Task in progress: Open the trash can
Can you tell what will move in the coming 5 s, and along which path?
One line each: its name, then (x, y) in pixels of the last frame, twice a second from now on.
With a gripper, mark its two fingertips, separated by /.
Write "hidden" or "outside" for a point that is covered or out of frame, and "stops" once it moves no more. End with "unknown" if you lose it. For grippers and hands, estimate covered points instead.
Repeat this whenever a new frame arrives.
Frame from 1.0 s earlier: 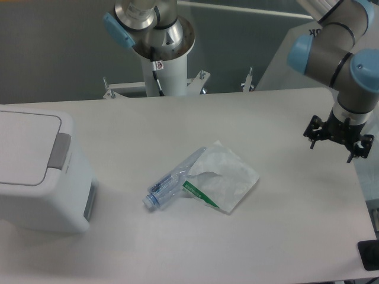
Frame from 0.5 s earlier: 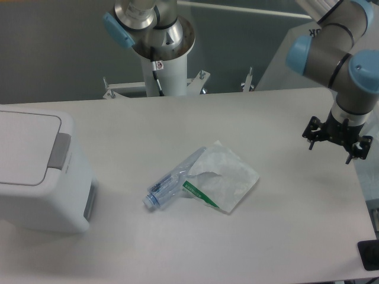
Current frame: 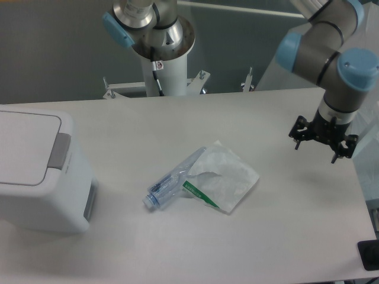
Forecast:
gripper: (330, 160)/(297, 147) (311, 158)/(277, 147) (284, 158)/(249, 149) (259, 159)/(221, 151) (209, 165)/(165, 157) (144, 167)/(98, 155) (113, 163)/(68, 149) (113, 164)/(69, 150) (105, 165)/(61, 150) stops

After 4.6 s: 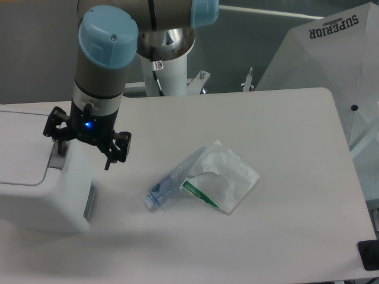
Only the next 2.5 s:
gripper: (105, 166)/(63, 151) (107, 166)/(65, 152) (108, 165)/(64, 151) (151, 168)/(105, 157) (246, 162)/(204, 156) (289, 161)/(251, 151)

